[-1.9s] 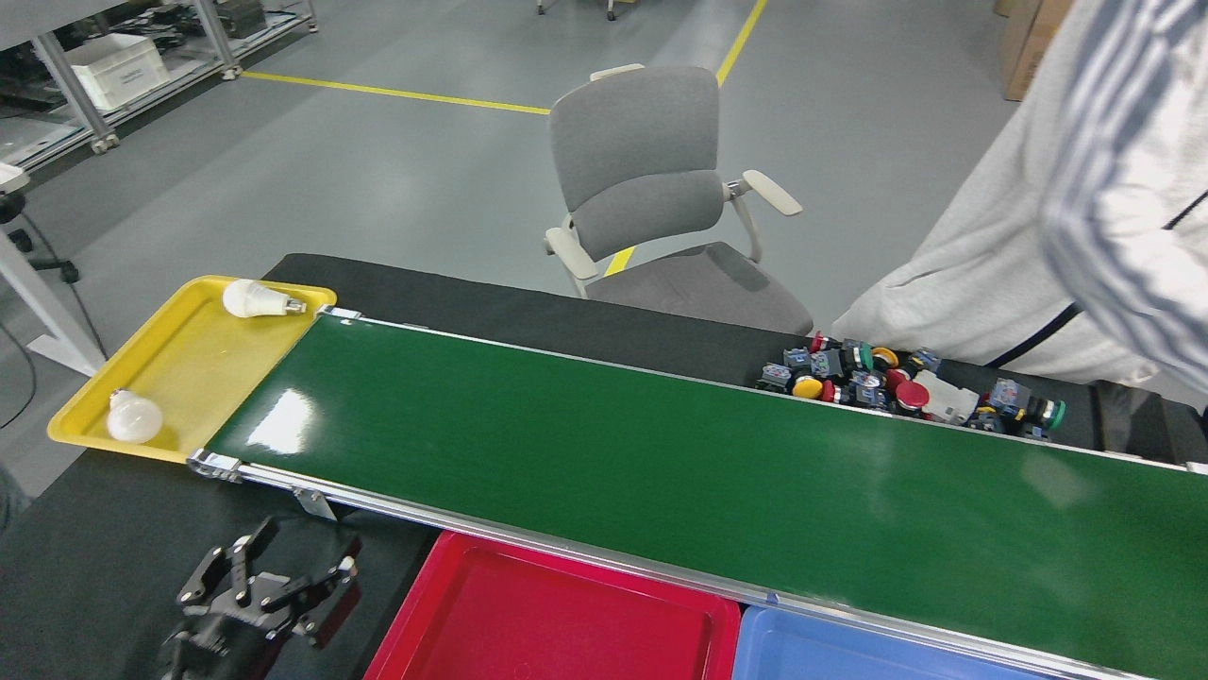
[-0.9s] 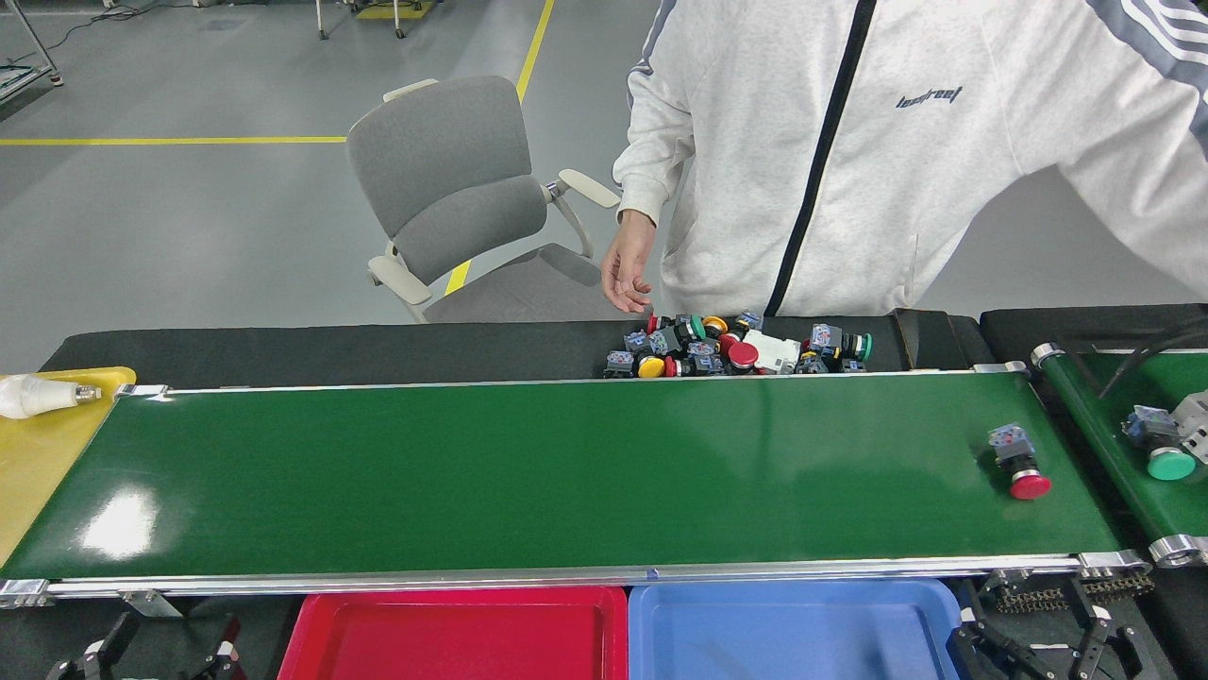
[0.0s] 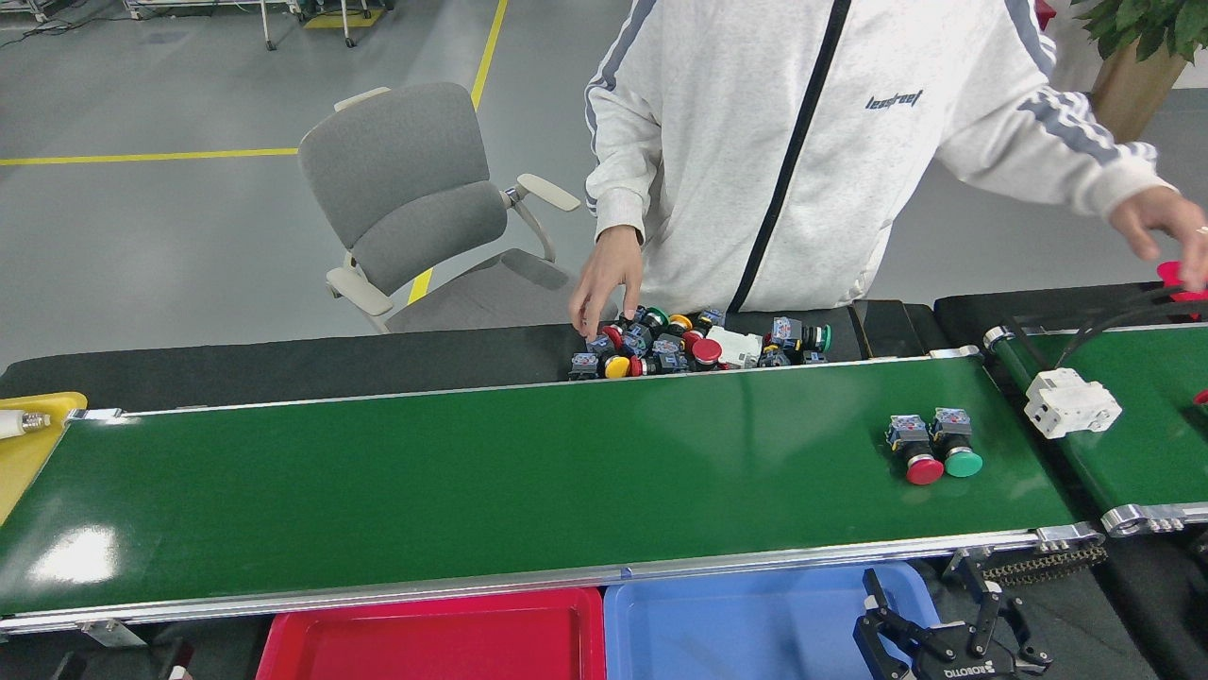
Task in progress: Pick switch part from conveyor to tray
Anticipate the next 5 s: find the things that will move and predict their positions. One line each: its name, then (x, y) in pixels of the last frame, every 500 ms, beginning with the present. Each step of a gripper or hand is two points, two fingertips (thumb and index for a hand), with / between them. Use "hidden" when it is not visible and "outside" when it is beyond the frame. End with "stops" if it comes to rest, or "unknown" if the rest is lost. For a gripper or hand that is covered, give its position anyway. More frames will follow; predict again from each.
red push-button switch: (913, 450) (867, 452) (827, 453) (800, 455) (773, 440) (738, 458) hidden hidden hidden hidden hidden
green push-button switch: (955, 442) (908, 444) (869, 446) (832, 447) (803, 434) (768, 442) (475, 638) hidden hidden hidden hidden
white circuit breaker: (1070, 404) (1012, 418) (976, 427) (935, 431) (904, 436) (873, 441) (843, 447) (803, 450) (763, 452) (721, 455) (651, 470)
red push-button switch: (1204, 406) (1168, 425) (1112, 425) (1001, 463) (964, 470) (932, 475) (902, 483) (859, 486) (817, 487) (768, 492) (647, 535)
yellow push-button switch: (602, 366) (602, 366) (608, 361) (608, 358) (611, 324) (613, 321) hidden (1193, 456) (1152, 468) (1042, 507) (994, 511)
red push-button switch: (661, 363) (661, 363) (666, 361) (666, 360) (665, 337) (687, 308) hidden (1182, 411) (1136, 423) (1044, 459) (994, 462)
yellow push-button switch: (679, 329) (679, 329) (679, 325) (681, 321) hidden hidden (683, 342) (726, 296) (885, 268) hidden (1201, 450)
red push-button switch: (630, 336) (633, 338) (651, 336) (656, 334) (645, 314) (652, 310) (671, 348) (717, 282) (864, 270) hidden hidden
green push-button switch: (647, 327) (648, 325) (651, 317) (655, 315) (646, 303) (655, 297) (682, 322) (736, 262) (878, 232) hidden hidden
red push-button switch: (708, 327) (708, 327) (700, 325) (698, 328) (678, 356) (682, 361) (695, 362) stops
green push-button switch: (802, 336) (800, 336) (800, 338) (802, 336) (809, 336) (816, 338) (831, 341) stops
green push-button switch: (793, 357) (793, 357) (793, 357) (789, 357) (794, 357) (801, 359) (816, 362) stops
white circuit breaker: (734, 348) (730, 348) (730, 348) (734, 348) (745, 346) (750, 344) (765, 345) stops
red push-button switch: (706, 351) (706, 351) (708, 351) (708, 351) (716, 353) (724, 353) (736, 357) stops
green push-button switch: (604, 344) hidden hidden (608, 344) (608, 361) (613, 363) (627, 363) stops
hand on the left: (629, 317)/(591, 340) (655, 341)/(601, 374) (666, 325)/(630, 365) (665, 319)/(634, 351) (634, 314)/(610, 339) (634, 323)/(618, 341) (693, 335)/(659, 355) (743, 279)/(712, 322) (860, 249)/(874, 289) (747, 297)/(749, 333) (739, 304)/(740, 337)
hand on the right: (1150, 259)/(1189, 287) (741, 340)/(769, 363) (706, 336)/(733, 365) (705, 330)/(716, 357) (661, 315)/(648, 342) (680, 288)/(681, 324) (1133, 387)/(1147, 388) (1005, 280)/(1023, 315) (889, 240)/(880, 295) outside outside
robot's left gripper: (86, 662)/(185, 649) (88, 662)/(187, 649) (93, 664)/(192, 650) (97, 665)/(195, 652) (109, 662)/(205, 650) (114, 657)/(209, 646) (116, 637)/(211, 628) (103, 632)/(201, 622) stops
robot's right gripper: (964, 562)/(875, 572) (932, 488)/(848, 492) (893, 476)/(814, 478) (873, 461)/(797, 463) (808, 436)/(771, 442) (774, 450)/(759, 455) (561, 576)/(519, 665) (862, 579)/(784, 593) (896, 530)/(810, 530) (783, 494)/(765, 495) (682, 524)/(680, 525)

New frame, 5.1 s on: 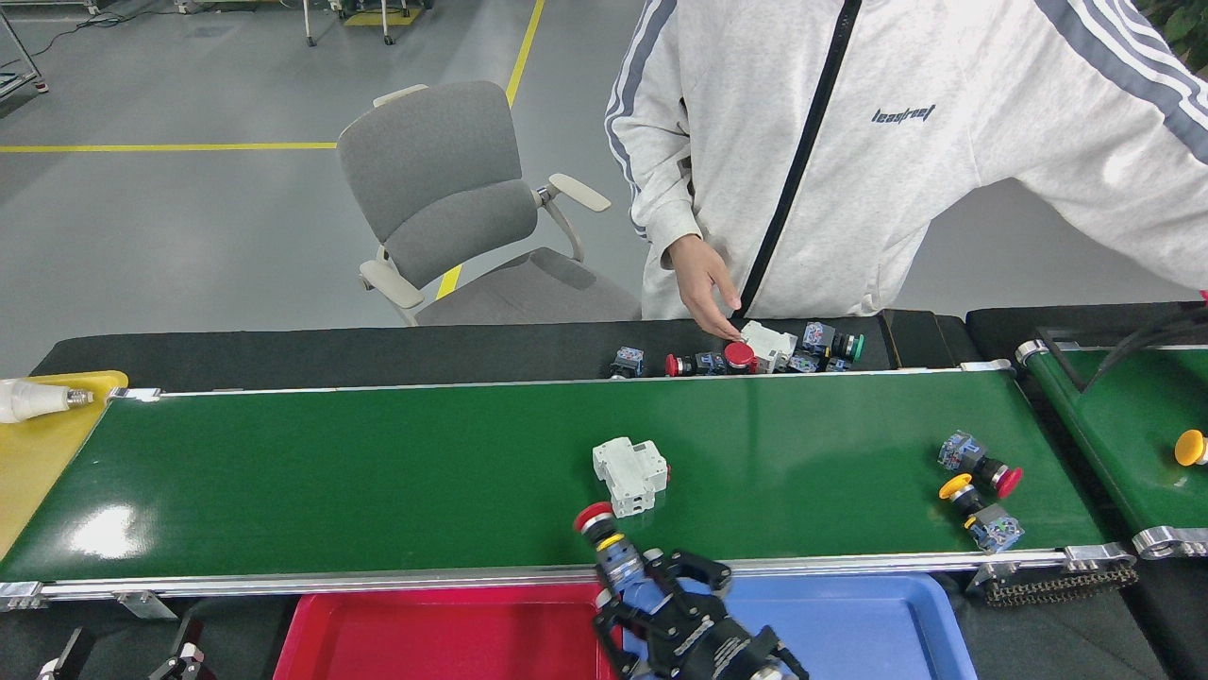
white circuit breaker: (630, 474) (584, 476) (542, 478) (502, 478) (464, 477) (427, 473) (458, 510) (673, 623) (680, 624) (714, 639) (734, 650)
yellow push-button switch: (980, 512) (931, 514) (887, 516) (845, 515) (772, 529) (567, 609) (524, 676) (510, 675) (513, 676) (522, 675) (531, 673)
red push-button switch: (980, 463) (935, 465) (891, 465) (850, 465) (811, 467) (775, 467) (736, 469) (702, 470) (667, 472) (637, 472) (618, 467)
yellow push-button switch: (1201, 450) (1157, 457) (1053, 473) (932, 496) (893, 493) (845, 501) (802, 504) (765, 506) (726, 508) (694, 510) (646, 484)
red push-button switch: hidden (1204, 419) (1173, 429) (1107, 440) (1009, 466) (974, 470) (950, 480) (917, 485) (882, 489) (854, 494) (835, 501)
green push-button switch: hidden (1201, 444) (1152, 464) (1073, 487) (1015, 522) (997, 531) (996, 541) (992, 558) (1001, 640) (1004, 645) (1037, 659)
red push-button switch: (695, 363) (695, 363) hidden hidden hidden (1204, 411) (1170, 456) (1090, 480) (1018, 502) (987, 513) (970, 525)
green push-button switch: (832, 342) (832, 342) (825, 337) (822, 333) (825, 325) hidden (1203, 424) (1181, 472) (1114, 503) (1061, 534) (1044, 555)
green push-button switch: (817, 363) (817, 363) (817, 361) (818, 356) (823, 349) hidden hidden (1161, 429) (1111, 437) (1047, 467) (1030, 485)
white circuit breaker: (766, 346) (766, 346) (764, 346) (764, 346) (765, 346) (768, 346) (768, 346) (768, 346) (773, 346) (791, 349) (819, 356)
red push-button switch: (738, 357) (738, 357) (749, 355) (749, 355) (750, 355) (755, 357) (755, 357) (755, 357) (760, 357) (778, 360) (804, 366)
green push-button switch: (629, 363) (638, 363) (661, 361) (661, 361) (661, 361) (662, 361) (662, 361) (662, 359) (664, 352) (675, 350) (699, 349)
red push-button switch: hidden hidden (708, 351) (708, 352) (710, 353) (713, 353) (713, 353) (712, 352) (717, 341) (728, 342) (757, 347)
hand on the left: (736, 306)/(738, 338) (698, 348)/(673, 372) (701, 345)/(672, 372) (703, 343)/(674, 372) (705, 342)/(675, 372) (708, 342)/(678, 372) (708, 342)/(678, 372) (706, 340)/(678, 370) (714, 330)/(679, 359) (729, 329)/(691, 357) (758, 332)/(717, 360)
hand on the right: outside (872, 274)/(876, 312) (809, 354)/(842, 370) (802, 361)/(837, 368) (812, 353)/(840, 365) outside outside (1182, 332)/(1204, 363) (842, 288)/(840, 321) (1081, 407)/(1074, 441) (1050, 627)/(1063, 650)
robot's left gripper: (96, 633)/(196, 623) (152, 609)/(247, 610) (380, 518)/(460, 543) (426, 508)/(502, 529) (423, 488)/(496, 504) (430, 470)/(452, 471) (460, 504)/(467, 505) (671, 628)/(684, 642) (642, 600)/(717, 664) (317, 543)/(402, 552) (288, 534)/(373, 543)
robot's right gripper: (644, 544)/(581, 601) (686, 576)/(622, 621) (971, 579)/(881, 565) (894, 515)/(821, 510) (819, 504)/(818, 504) (605, 562)/(539, 628) (812, 562)/(734, 584) (1046, 607)/(952, 591) (968, 566)/(884, 573) (746, 500)/(681, 534) (649, 463)/(625, 476)

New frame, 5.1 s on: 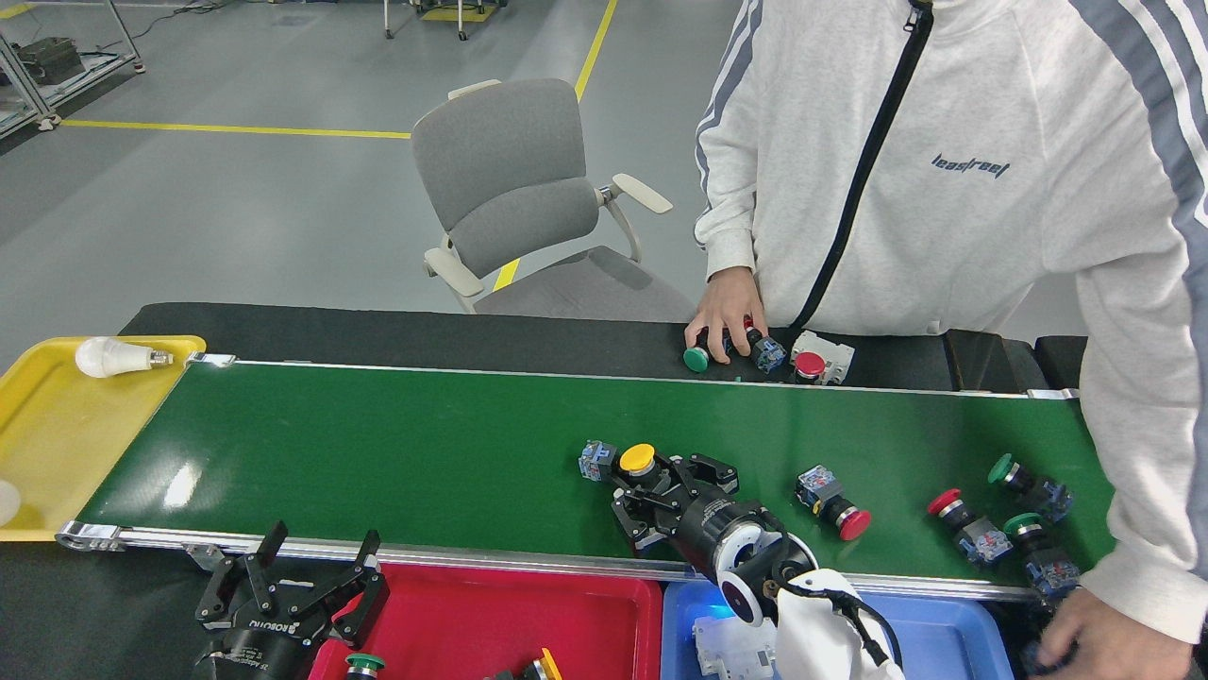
green push-button switch: (362, 672) (366, 672) (366, 672) hidden (337, 678) (335, 678) (334, 678) (336, 678) (342, 677) hidden hidden
white circuit breaker: (736, 652) (740, 653) (741, 646) (728, 646) (715, 640) stops
yellow push-button switch: (532, 672) (536, 672) hidden (517, 676) hidden hidden (502, 678) (504, 678) hidden (487, 678) (489, 678)
red push-button switch: (615, 467) (598, 477) (504, 636) (482, 635) (462, 642) (462, 642) hidden hidden (466, 637) stops
yellow push-button switch: (640, 480) (635, 492) (564, 627) (589, 648) (583, 653) stops
red push-button switch: (832, 502) (791, 500) (746, 497) (695, 495) (630, 493) (584, 493) (541, 491) (521, 493) (513, 571) (507, 623) (506, 625)
green push-button switch: (1042, 661) hidden hidden (1198, 472) (1107, 473) (1018, 493) (970, 489) (934, 492) (901, 495) (859, 496) (814, 496)
red push-button switch: (968, 527) (927, 529) (878, 525) (825, 519) (758, 514) (712, 513) (659, 507) (616, 502) (581, 502) (538, 503) (492, 504)
green push-button switch: (1042, 557) (999, 555) (948, 551) (894, 542) (850, 548) (798, 547) (734, 545) (683, 561) (586, 626) (528, 667) (527, 670)
green push-button switch: (1029, 487) (993, 489) (946, 485) (895, 478) (828, 470) (782, 468) (736, 466) (700, 466) (667, 468) (626, 468) (582, 468)
white circuit breaker: (823, 357) (828, 359) (825, 358) (822, 349) (1182, 415) (1135, 469) (1052, 483) (1015, 485) (985, 490) (943, 491) (897, 490)
red push-button switch: (808, 366) (813, 368) (813, 368) (806, 363) hidden hidden hidden (1180, 463) (1089, 475) (1015, 481) (976, 482)
green push-button switch: (702, 349) (706, 351) (717, 336) (688, 340) (674, 340) (667, 337) (634, 329) (621, 331) (641, 334) (786, 307) hidden
green push-button switch: hidden hidden hidden hidden hidden hidden hidden (791, 340) hidden (1182, 470) (1134, 498)
red push-button switch: (761, 348) (764, 350) (751, 319) (723, 321) (719, 329) (713, 328) (669, 317) (658, 318) (685, 325) (832, 307) hidden
hand on the left: (762, 332)/(721, 361) (768, 335)/(727, 361) (763, 310)/(736, 331) (736, 314)/(709, 335) (732, 320)/(705, 341) (725, 320)/(698, 338) (682, 312)/(657, 328) (671, 313)/(646, 329) (699, 320)/(670, 334) (821, 257)/(815, 297) (873, 237)/(884, 290)
hand on the right: (1042, 657)/(1057, 678) outside (820, 328)/(848, 362) (800, 344)/(811, 359) (1189, 387)/(1201, 419) outside (730, 353)/(746, 363) (737, 351)/(754, 354) outside (934, 261)/(906, 302) outside
robot's left gripper: (288, 530)/(374, 539) (307, 531)/(389, 547) (308, 540)/(389, 556) (425, 549)/(499, 582) (595, 535)/(668, 584) (549, 504)/(621, 538) (518, 485)/(589, 509) (525, 483)/(534, 484) (473, 573)/(538, 626) (375, 569)/(452, 596) (297, 588)/(382, 592)
robot's right gripper: (642, 466)/(629, 474) (624, 479)/(623, 480) (578, 572)/(521, 643) (788, 542)/(721, 566) (974, 600)/(892, 596) (885, 554)/(811, 574) (730, 526)/(710, 536) (707, 534)/(705, 534) (612, 599)/(547, 671) (762, 565)/(684, 598) (967, 570)/(873, 560)

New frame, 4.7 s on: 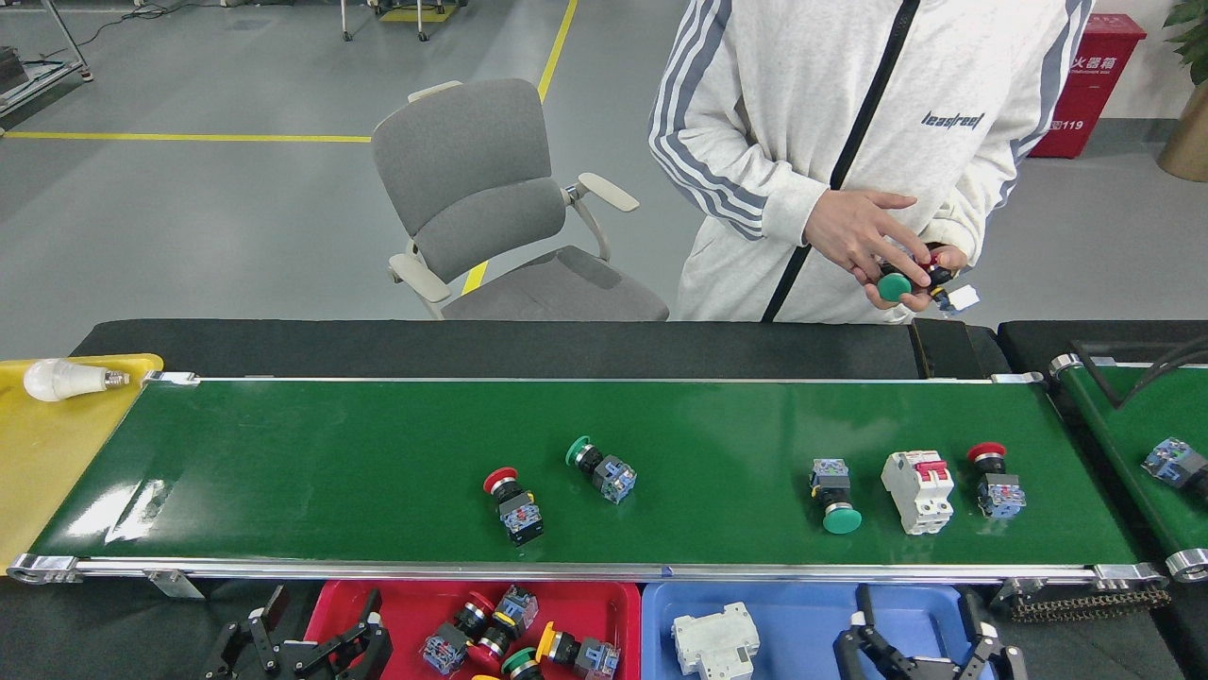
green push-button switch: (834, 495) (795, 497) (750, 493) (722, 481) (636, 538) (583, 623) (534, 648) (533, 647) (534, 646) (534, 654) (534, 659)
red push-button switch: (513, 504) (472, 504) (427, 502) (425, 508) (437, 605) (415, 668) (392, 678) (390, 677) (390, 676) (414, 674) (434, 671)
green push-button switch: (602, 468) (563, 468) (520, 468) (489, 466) (460, 463) (418, 463) (362, 467) (316, 467) (303, 470) (429, 572) (497, 626)
white circuit breaker: (917, 489) (878, 491) (831, 487) (797, 467) (767, 462) (723, 462) (666, 459) (621, 458) (579, 457) (546, 457) (508, 457)
red push-button switch: (995, 480) (957, 483) (912, 480) (878, 481) (851, 483) (807, 482) (749, 478) (705, 477) (662, 475) (629, 475) (590, 476)
green push-button switch: (902, 283) hidden hidden hidden (1201, 478) (1117, 487) (1021, 482) (974, 479) (930, 479) (898, 484) (861, 485)
green push-button switch: (1182, 470) (1091, 523) (1029, 521) (994, 526) (966, 530) (920, 528) (860, 519) (812, 517) (734, 519) (616, 578) (582, 606)
red push-button switch: (948, 289) hidden (1195, 468) (1116, 464) (1070, 462) (1024, 458) (966, 449) (920, 447) (879, 447) (849, 450) (812, 451)
hand on the left: (915, 200)/(931, 263) (835, 271)/(842, 315) (797, 309)/(789, 345) (750, 352)/(769, 347) (737, 358)/(765, 344) (735, 347)/(762, 338) (729, 348)/(749, 330) (773, 321)/(775, 324) (833, 292)/(824, 303) outside (934, 314)/(919, 325)
hand on the right: (934, 261)/(906, 302) outside outside (868, 287)/(861, 304) (871, 335)/(880, 338) (875, 356)/(886, 353) (838, 317)/(849, 321) outside outside outside outside
robot's left gripper: (293, 594)/(378, 599) (372, 542)/(451, 561) (393, 515)/(468, 528) (422, 491)/(428, 491) (454, 600)/(514, 657) (274, 577)/(358, 573) (300, 487)/(380, 493) (299, 473)/(373, 470) (306, 458)/(310, 457) (393, 563)/(460, 605) (278, 561)/(361, 566)
robot's right gripper: (961, 596)/(866, 588) (866, 522)/(779, 522) (807, 504)/(727, 504) (720, 468)/(716, 468) (651, 511)/(642, 514) (590, 585)/(517, 648) (904, 598)/(811, 584) (850, 526)/(772, 515) (772, 507)/(769, 507) (611, 552)/(547, 620) (787, 572)/(709, 597)

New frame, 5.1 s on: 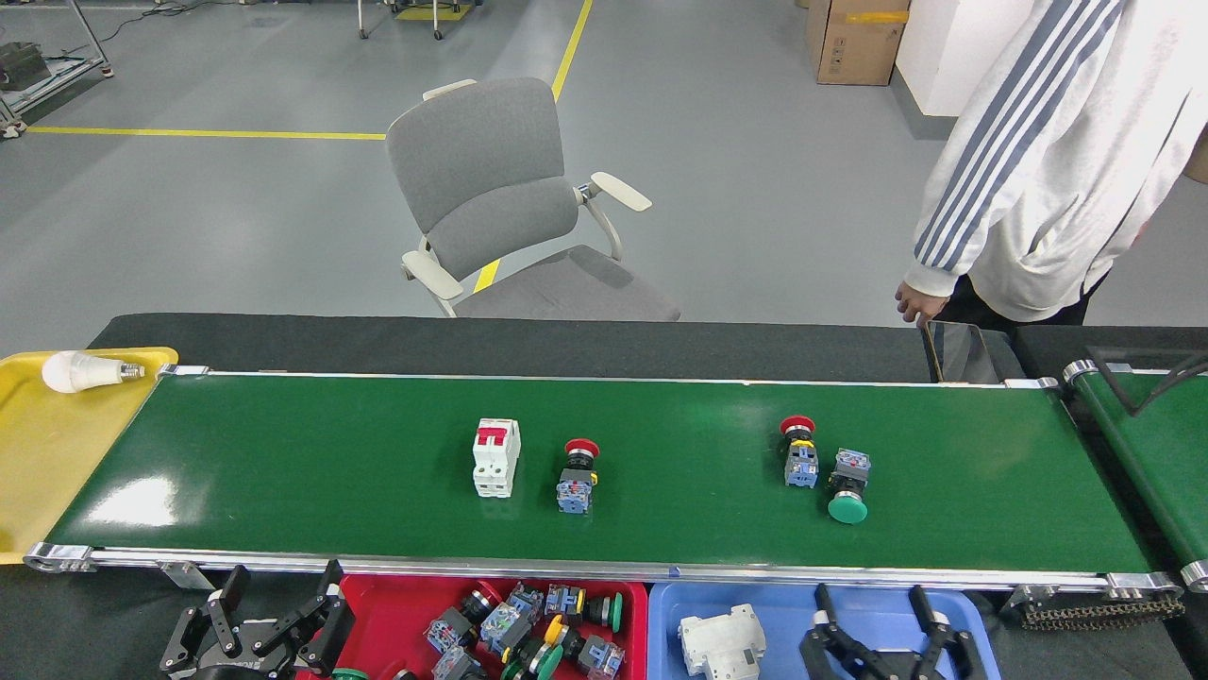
white circuit breaker: (721, 642) (721, 642) (721, 642) (721, 642) (727, 642) (723, 642) (725, 642) (732, 644) (726, 644) (709, 641) (691, 638)
red push-button switch: (459, 621) (459, 621) (459, 620) (459, 620) (466, 618) (460, 620) (461, 620) (466, 620) (460, 622) (442, 630) (423, 637)
yellow push-button switch: (585, 646) (585, 646) (585, 646) (585, 646) (591, 646) (589, 646) (587, 648) (595, 650) (588, 650) (571, 652) (554, 655)
red push-button switch: (515, 614) (515, 614) (515, 614) (515, 614) (521, 614) (517, 614) (516, 614) (521, 614) (515, 614) (496, 618) (477, 623)
green push-button switch: (534, 659) (534, 659) (534, 659) (534, 659) (542, 659) (538, 659) (536, 659) (544, 659) (537, 659) (522, 662) (505, 665)
red push-button switch: (438, 671) (438, 671) (438, 671) (438, 670) (442, 667) (438, 671) (438, 671) (444, 671) (437, 671) (424, 675) (410, 677)
green push-button switch: (517, 671) (517, 671) (517, 671) (517, 671) (523, 672) (519, 672) (517, 672) (523, 672) (517, 673) (501, 675) (484, 677)
green push-button switch: (502, 629) (502, 629) (502, 629) (502, 629) (506, 629) (502, 629) (502, 629) (506, 629) (500, 631) (481, 636) (463, 643)
white circuit breaker: (496, 457) (452, 457) (412, 453) (402, 446) (406, 442) (499, 504) (682, 640) (727, 638) (720, 638) (703, 634) (685, 630)
red push-button switch: (578, 476) (533, 476) (491, 472) (458, 471) (420, 480) (368, 472) (330, 472) (294, 468) (246, 473) (177, 487) (106, 507)
green push-button switch: (849, 485) (802, 483) (752, 470) (679, 466) (506, 617) (549, 610) (550, 610) (557, 610) (549, 612) (530, 615) (511, 619)
green push-button switch: (585, 606) (585, 606) (585, 604) (585, 604) (592, 604) (589, 606) (587, 606) (595, 606) (588, 608) (571, 608) (553, 611)
red push-button switch: (800, 451) (756, 449) (718, 446) (636, 448) (573, 461) (524, 459) (487, 461) (453, 459) (403, 461) (338, 470) (271, 485)
hand on the left: (934, 314)/(919, 325) (1084, 305)/(1065, 312) (1046, 261)/(1031, 280) (990, 257)/(975, 276) (934, 268)/(922, 287) (953, 257)/(948, 274) (959, 250)/(952, 267) (966, 261)/(957, 278) (952, 255)/(944, 272) (922, 250)/(914, 267) (888, 243)/(880, 260)
hand on the right: outside outside outside (1186, 283)/(1183, 298) (1148, 280)/(1143, 291) (1131, 300)/(1125, 312) (1142, 306)/(1136, 319) (1146, 308)/(1138, 321) (1127, 305)/(1124, 319) (1095, 291)/(1090, 304) (1056, 276)/(1050, 289)
robot's left gripper: (252, 571)/(338, 568) (370, 492)/(446, 514) (369, 466)/(440, 482) (412, 444)/(415, 445) (416, 441)/(421, 442) (479, 483)/(491, 489) (632, 580)/(693, 659) (502, 520)/(574, 551) (175, 531)/(267, 527) (127, 497)/(212, 489) (78, 521)/(107, 512)
robot's right gripper: (909, 588)/(821, 589) (859, 525)/(776, 525) (749, 468)/(731, 469) (679, 482)/(677, 482) (555, 587)/(481, 656) (999, 566)/(903, 548) (1124, 571)/(1027, 561) (1111, 602)/(1017, 598) (1112, 609)/(1018, 605) (1104, 608)/(1011, 605) (1045, 593)/(959, 598)

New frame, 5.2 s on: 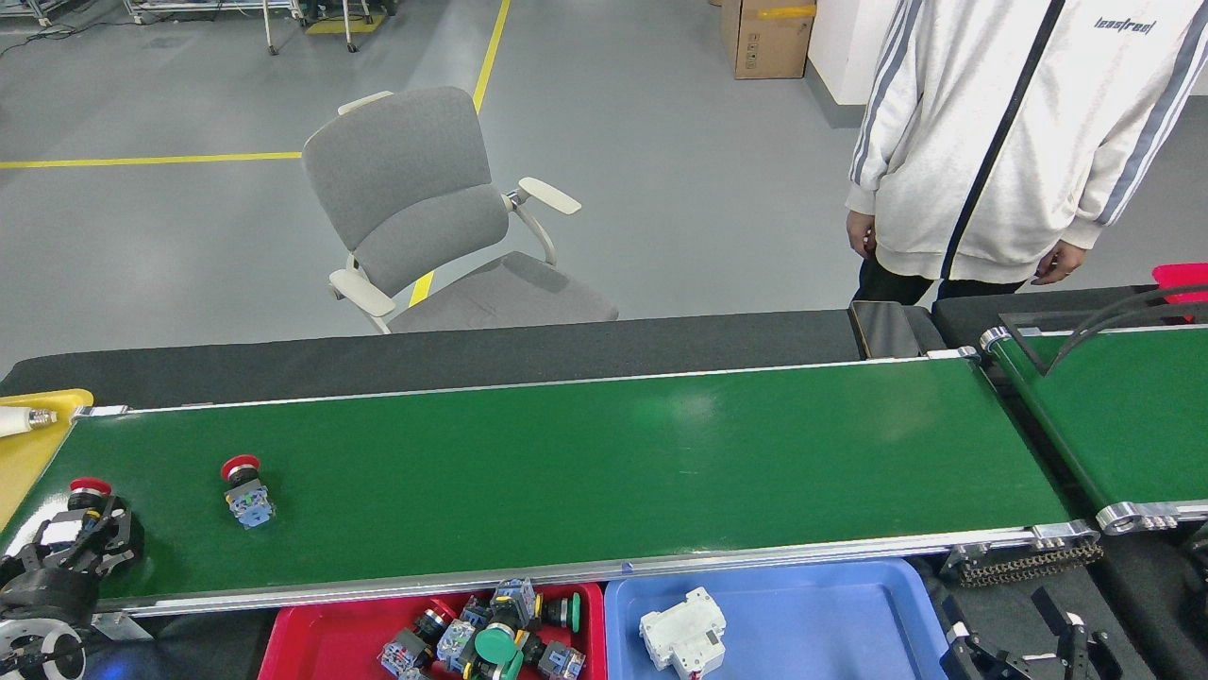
white circuit breaker: (683, 637) (710, 640) (723, 644) (674, 636) (644, 634) (635, 631) (667, 634) (692, 638) (697, 638) (706, 640) (713, 642)
red push-button switch: (415, 640) (442, 629) (455, 625) (406, 647) (374, 659) (367, 660) (400, 647) (430, 637) (436, 635) (444, 632) (451, 629)
yellow push-button switch: (547, 655) (572, 652) (583, 652) (539, 658) (509, 665) (502, 666) (533, 659) (556, 655) (560, 655) (569, 655) (576, 654)
red push-button switch: (470, 625) (497, 618) (510, 616) (461, 629) (429, 637) (421, 637) (454, 629) (480, 622) (485, 621) (493, 620) (500, 618)
green push-button switch: (498, 667) (523, 663) (536, 661) (494, 669) (471, 674) (464, 674) (490, 670) (512, 667) (517, 666) (525, 664) (532, 663)
red push-button switch: (404, 678) (427, 676) (441, 674) (404, 678) hidden hidden (417, 678) (425, 678) (429, 677) (436, 675) (444, 674)
green push-button switch: (478, 678) (503, 676) (515, 674) hidden hidden hidden (483, 678) (489, 677) (494, 676) (502, 676) (510, 676)
green push-button switch: (457, 646) (484, 636) (498, 635) (450, 650) (418, 661) (409, 662) (442, 652) (469, 644) (473, 642) (482, 639) (489, 638)
white circuit breaker: (678, 629) (704, 635) (717, 638) (669, 631) (638, 626) (629, 623) (661, 627) (686, 632) (692, 633) (701, 635) (708, 637)
red push-button switch: (79, 516) (306, 544) (405, 649) (351, 675) hidden hidden (368, 671) (374, 674) (376, 674) (381, 671) (387, 667)
green push-button switch: (504, 621) (531, 616) (543, 612) (493, 626) (461, 634) (453, 635) (486, 626) (512, 620) (518, 618) (527, 617) (534, 616)
green push-button switch: (546, 612) (572, 608) (585, 608) (537, 614) (506, 620) (498, 620) (530, 615) (555, 610) (560, 610) (569, 609) (576, 608)
red push-button switch: (245, 491) (248, 472) (229, 461) (104, 512) hidden hidden (268, 589) (355, 615) (377, 619) (384, 614) (391, 610)
hand on the left: (874, 240)/(866, 257) (922, 250)/(916, 267) (951, 255)/(942, 272) (866, 238)/(858, 255) (808, 230)/(801, 247) (786, 229)/(778, 246) (826, 236)/(819, 253) (838, 231)/(832, 248) (776, 229)/(773, 243) (677, 257)/(677, 272) (602, 291)/(604, 308)
hand on the right: (1040, 270)/(1034, 283) (1096, 288)/(1090, 301) (1125, 302)/(1119, 313) (1031, 267)/(1026, 281) (965, 248)/(959, 261) (939, 241)/(934, 255) (990, 254)/(984, 268) (990, 261)/(979, 280) (872, 266)/(871, 283) (796, 298)/(796, 310) (787, 331)/(780, 342)
robot's left gripper: (90, 515)/(99, 512) (305, 549)/(327, 562) (369, 586)/(434, 628) (41, 670)/(146, 643) outside/(33, 549) outside (131, 529)/(159, 526) (302, 643)/outside (124, 626)/(220, 620) (113, 598)/(210, 592) (108, 602)/(205, 604)
robot's right gripper: (1044, 592)/(959, 598) (1075, 588)/(985, 590) (1147, 592)/(1049, 586) (1111, 518)/(1018, 520) (1052, 520)/(967, 530) (1007, 511)/(926, 527) (1040, 504)/(956, 512) (1123, 555)/(1030, 552) (1143, 582)/(1047, 569) (1127, 587)/(1032, 586) (1128, 609)/(1032, 608)

